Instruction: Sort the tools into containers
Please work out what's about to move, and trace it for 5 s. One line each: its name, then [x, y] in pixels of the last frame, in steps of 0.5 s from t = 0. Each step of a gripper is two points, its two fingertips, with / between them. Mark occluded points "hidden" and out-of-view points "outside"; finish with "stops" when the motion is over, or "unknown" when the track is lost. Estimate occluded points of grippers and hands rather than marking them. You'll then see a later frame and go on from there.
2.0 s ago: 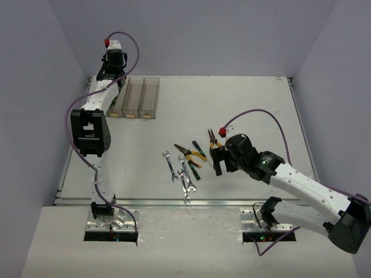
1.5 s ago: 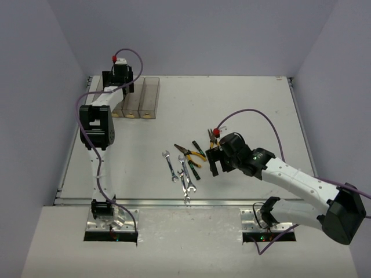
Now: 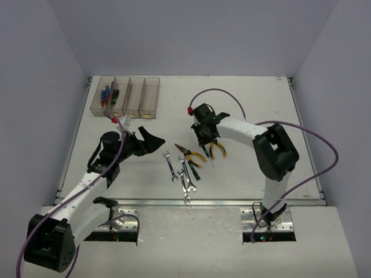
black and green screwdriver: [207, 153] [193, 141] [192, 132] hidden hidden hidden [121, 98] stops
black and green screwdriver: [192, 168] [192, 168] [192, 168] [192, 168] [192, 168] [192, 168] [192, 168] [192, 168] [193, 168] [194, 152] [177, 144]
robot's left gripper: [152, 143]/[164, 142] [188, 146]/[193, 154] [197, 147]/[197, 148] [170, 100]/[171, 100] [112, 84]/[113, 84] [111, 86]/[118, 88] [101, 71]/[123, 65] [118, 132]/[137, 128] [121, 137]/[140, 135] [153, 144]/[163, 145] [181, 140]/[185, 143]
robot's right gripper: [202, 144]/[202, 143] [188, 135]/[189, 135] [185, 137]/[187, 136] [224, 125]/[246, 123] [223, 145]/[244, 140] [219, 149]/[238, 144] [200, 151]/[212, 147] [190, 166]/[197, 162] [197, 175]/[199, 174] [198, 162]/[199, 162] [182, 157]/[183, 157]

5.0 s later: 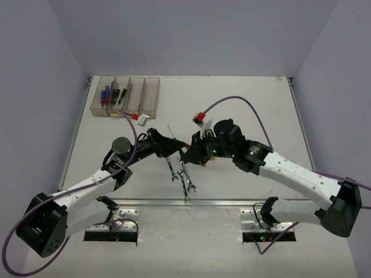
black and green screwdriver: [177, 144] [176, 107] hidden hidden hidden [113, 97] stops
robot's left gripper: [181, 141]/[184, 143] [177, 98]/[178, 98] [116, 68]/[117, 68] [116, 79]/[118, 80] [99, 70]/[119, 71] [103, 111]/[121, 100] [110, 137]/[129, 130] [103, 138]/[122, 129] [101, 139]/[121, 130] [102, 138]/[122, 130] [105, 138]/[124, 130]
robot's right gripper: [183, 157]/[183, 157] [185, 155]/[201, 147] [202, 163]/[219, 155] [200, 168]/[216, 160] [197, 166]/[213, 158] [192, 157]/[210, 152] [197, 153]/[216, 149] [199, 155]/[218, 150] [197, 164]/[212, 160] [188, 175]/[196, 171] [185, 174]/[191, 171]

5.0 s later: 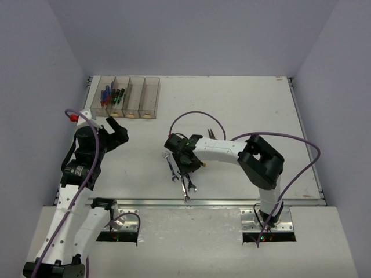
large silver wrench: [187, 174] [188, 173] [188, 172] [191, 170] [189, 165] [183, 160] [177, 159] [174, 152] [150, 103] [134, 87] [134, 96]
robot's left gripper: [104, 138]/[124, 130] [106, 138]/[126, 131] [107, 138]/[127, 131] [113, 138]/[132, 131] [151, 159]/[163, 154] [164, 147]/[170, 144] [170, 149]/[174, 146] [175, 144]/[175, 144] [152, 88]/[152, 88] [132, 67]/[132, 67] [125, 80]/[141, 83]
robot's right gripper: [185, 174]/[191, 171] [186, 174]/[189, 172] [187, 172]/[187, 172] [191, 169]/[191, 169] [190, 164]/[190, 164] [182, 160]/[182, 160] [176, 158]/[176, 158] [172, 156]/[174, 155] [199, 150]/[216, 145] [206, 164]/[223, 158] [200, 169]/[218, 162]

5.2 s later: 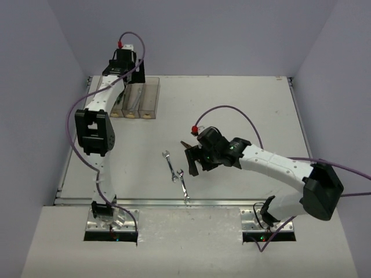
silver wrench: [184, 186] [184, 186] [183, 186] [186, 182] [188, 166] [184, 163] [185, 143] [145, 97] [135, 98] [134, 102] [134, 103]
robot's left gripper: [120, 78]/[139, 78] [113, 118]/[133, 111] [112, 134]/[133, 130] [125, 137]/[143, 134] [161, 154]/[170, 153] [177, 149]/[181, 148] [186, 135]/[186, 135] [141, 79]/[141, 79] [126, 77]/[134, 78] [114, 73]/[134, 68] [114, 123]/[133, 116]
robot's right gripper: [191, 172]/[208, 164] [181, 185]/[188, 181] [181, 185]/[184, 184] [187, 182]/[187, 182] [187, 163]/[187, 163] [182, 161]/[182, 161] [179, 161]/[197, 153] [214, 155]/[235, 150] [214, 162]/[234, 156] [189, 164]/[208, 157] [165, 168]/[176, 164]

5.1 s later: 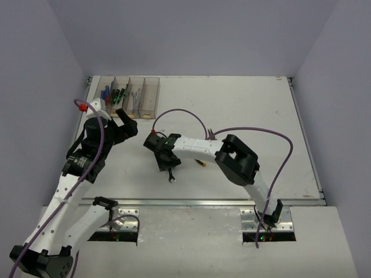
silver wrench: [169, 167] [168, 166] [180, 155] [178, 156] [175, 145] [158, 103] [131, 94] [129, 99] stops
yellow-handled pliers: [197, 152] [197, 152] [197, 152] [197, 152] [197, 152] [197, 152] [197, 152] [197, 152] [197, 152] [196, 154] [189, 153]
robot's left gripper: [113, 129]/[134, 123] [121, 136]/[140, 131] [149, 149]/[161, 145] [167, 148]/[173, 144] [179, 142]/[179, 142] [144, 80]/[145, 80] [129, 83]/[129, 83] [122, 83]/[139, 80] [124, 104]/[141, 98] [136, 130]/[151, 126] [163, 154]/[173, 150]
robot's right gripper: [166, 168]/[173, 165] [168, 166]/[168, 166] [179, 154]/[179, 154] [177, 154]/[177, 154] [178, 155]/[178, 155] [196, 153]/[214, 148] [206, 163]/[225, 157] [198, 166]/[213, 158] [196, 163]/[200, 160] [195, 161]/[196, 161] [189, 158]/[190, 158]

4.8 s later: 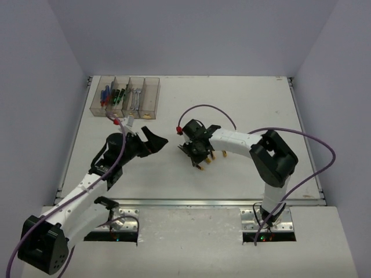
yellow-handled pliers: [194, 156] [183, 148] [181, 151] [180, 137] [153, 98] [148, 95] [150, 100] stops
yellow-handled needle-nose pliers: [216, 144] [216, 144] [216, 144] [216, 144] [216, 144] [216, 144] [216, 144] [216, 144] [213, 146] [202, 139] [191, 142]
robot's left gripper: [153, 143]/[166, 140] [169, 150]/[177, 146] [175, 141]/[180, 138] [181, 134]/[182, 134] [144, 80]/[145, 80] [146, 78]/[146, 78] [140, 75]/[158, 73] [141, 96]/[159, 95] [145, 125]/[162, 126] [167, 145]/[180, 142] [185, 134]/[195, 129]
robot's right gripper: [194, 164]/[195, 163] [186, 157]/[186, 157] [182, 160]/[182, 159] [179, 159]/[194, 151] [211, 146]/[230, 141] [212, 159]/[231, 153] [208, 159]/[225, 155] [207, 153]/[215, 151] [209, 152]/[209, 152] [202, 150]/[202, 150] [191, 152]/[191, 152]

